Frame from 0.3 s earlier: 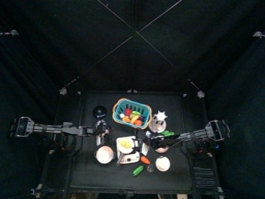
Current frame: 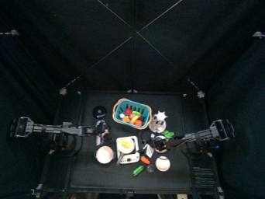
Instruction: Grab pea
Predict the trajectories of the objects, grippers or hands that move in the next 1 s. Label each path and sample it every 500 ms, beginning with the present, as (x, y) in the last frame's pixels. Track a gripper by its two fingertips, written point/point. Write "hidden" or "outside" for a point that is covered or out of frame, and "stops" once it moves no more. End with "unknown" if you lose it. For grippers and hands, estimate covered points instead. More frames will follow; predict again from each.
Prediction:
robot's right gripper: (138, 153)/(140, 145) (139, 170)/(140, 161) (139, 174)/(140, 164)

